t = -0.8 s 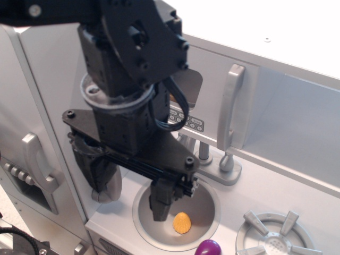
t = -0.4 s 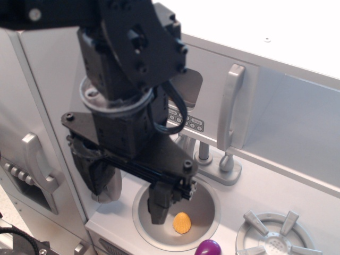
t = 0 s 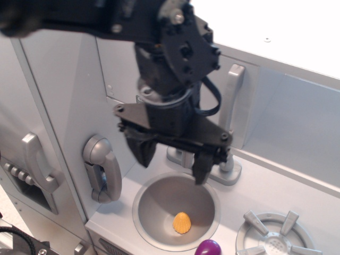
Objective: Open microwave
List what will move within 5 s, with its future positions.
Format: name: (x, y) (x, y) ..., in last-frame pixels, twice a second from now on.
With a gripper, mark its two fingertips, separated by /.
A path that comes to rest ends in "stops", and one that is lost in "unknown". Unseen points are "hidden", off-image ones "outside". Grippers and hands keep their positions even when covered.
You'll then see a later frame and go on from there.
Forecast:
grey microwave door with handle: (173, 84) (173, 84) (173, 84) (173, 84) (171, 88) (169, 92) (167, 96) (166, 97) (166, 97) (163, 99) (144, 110)
black robot gripper: (146, 167)/(199, 184) (179, 140)/(231, 150) (205, 124)/(249, 132) (217, 115)/(241, 120) (223, 129)/(254, 137) (231, 148)/(275, 163) (238, 168)/(296, 188) (246, 155)/(308, 173) (255, 120)/(314, 132) (228, 97)/(282, 107) (177, 106)/(229, 117)

